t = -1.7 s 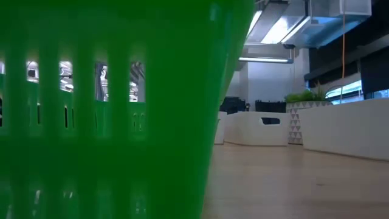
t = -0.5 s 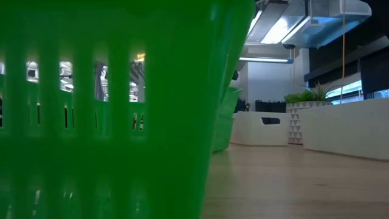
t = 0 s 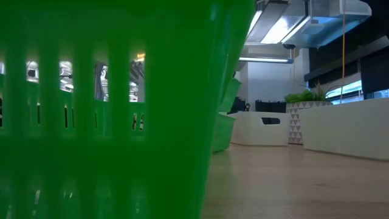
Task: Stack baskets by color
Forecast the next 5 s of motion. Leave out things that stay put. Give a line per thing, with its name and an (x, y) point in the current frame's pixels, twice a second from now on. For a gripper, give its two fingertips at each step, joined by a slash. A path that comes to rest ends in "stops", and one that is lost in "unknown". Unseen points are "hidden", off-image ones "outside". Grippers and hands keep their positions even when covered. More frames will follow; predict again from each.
green slotted basket: (113, 109) (113, 109) (113, 109) (113, 109) (113, 109) (113, 109) (113, 109) (113, 109) (113, 109) (113, 109) (122, 109)
green slotted basket: (197, 100) (196, 105) (195, 110) (195, 116) (195, 123) (195, 129) stops
right gripper: (208, 83)/(213, 83) (208, 88)/(213, 88) (207, 94)/(213, 94) outside outside outside outside outside (204, 43)/(240, 46) (196, 68)/(233, 71) (185, 101)/(211, 103)

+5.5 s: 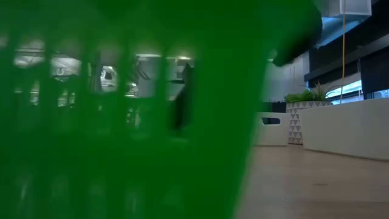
green slotted basket: (137, 107) (181, 113) (119, 37) (156, 37) (186, 54) (191, 82) (177, 82) (168, 67) (164, 56) (162, 65) (166, 85)
green slotted basket: (195, 129) (195, 129) (195, 129) (195, 129) (195, 129) (190, 129) (180, 128) (178, 127) (178, 127) (177, 126) (172, 126)
green slotted basket: (195, 133) (195, 133) (195, 133) (195, 133) (195, 133) (190, 133) (180, 133) (178, 133) (178, 133) (177, 133) (172, 133)
right gripper: (175, 128)/(184, 128) (198, 137)/(222, 137) (204, 37)/(213, 40) (196, 33)/(203, 35) (198, 49)/(204, 49) (205, 85)/(211, 86) (198, 94)/(204, 96) (187, 83)/(194, 84) (181, 67)/(187, 68) (169, 82)/(175, 82) (169, 89)/(177, 90)

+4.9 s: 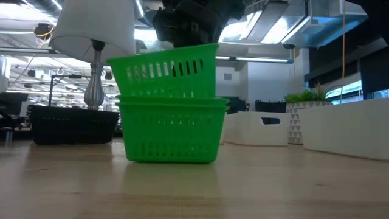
green slotted basket: (165, 77) (171, 117) (173, 116) (175, 114) stops
right gripper: (170, 89)/(176, 89) (167, 90)/(182, 92) (166, 78)/(181, 78) (165, 65)/(180, 63) (191, 55)/(203, 53) (258, 49)/(262, 47) (256, 70)/(260, 68) (253, 90)/(258, 88) (250, 110)/(257, 108) (252, 123)/(261, 123) (243, 92)/(248, 93)

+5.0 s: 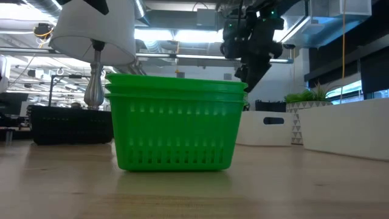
white plastic bin: (260, 128) (260, 128) (260, 128) (256, 125) (238, 93) (214, 84) hidden hidden hidden hidden hidden
right gripper: (243, 92)/(248, 93) (251, 111)/(257, 111) (254, 120)/(258, 122) (252, 124)/(254, 125) (237, 92)/(240, 94) (209, 83)/(211, 84) (207, 106)/(209, 107) (207, 106)/(210, 107) (206, 100)/(210, 102) (206, 95)/(211, 97) (209, 93)/(213, 94)

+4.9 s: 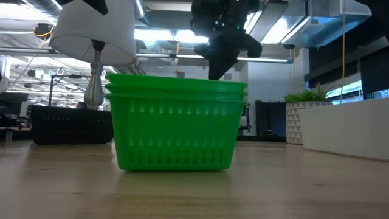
white plastic bin: (348, 129) (348, 129) (348, 129) (348, 129) (348, 129) (348, 129) (348, 129) (348, 129) (348, 129) (335, 108) (299, 69)
right gripper: (209, 92)/(213, 94) (208, 95)/(212, 96) (210, 81)/(216, 82) (237, 68)/(243, 68) (281, 55)/(286, 54) (303, 64)/(307, 63) (310, 90)/(315, 89) (306, 104)/(317, 103) (308, 118)/(318, 118) (295, 102)/(299, 102) (260, 58)/(263, 58)
left gripper: (61, 5)/(106, 14) (61, 5)/(106, 14) (61, 5)/(105, 14) outside outside outside (98, 4)/(132, 3) (98, 4)/(132, 3) (99, 4)/(133, 2) stops

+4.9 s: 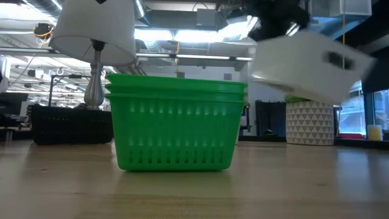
white plastic bin: (204, 123) (204, 123) (206, 123) (210, 123) (210, 123) (211, 123) (215, 123) (215, 123) (215, 123) (217, 123) (219, 123)
white plastic bin: (310, 67) (256, 78) (223, 85) (219, 82) (217, 85) (217, 91) (214, 98) (215, 118) (215, 118) (217, 118) (219, 118)
white plastic bin: (205, 128) (205, 128) (207, 128) (210, 128) (210, 128) (212, 128) (215, 128) (215, 128) (216, 128) (217, 128) (219, 128)
right gripper: (267, 58)/(271, 58) (228, 57)/(232, 58) (204, 57)/(208, 59) (202, 55)/(205, 57) (199, 57)/(202, 60) (197, 65)/(200, 67) (194, 66)/(197, 69) (188, 71)/(192, 73) (186, 69)/(189, 71) (190, 66)/(193, 68) (194, 62)/(197, 64)

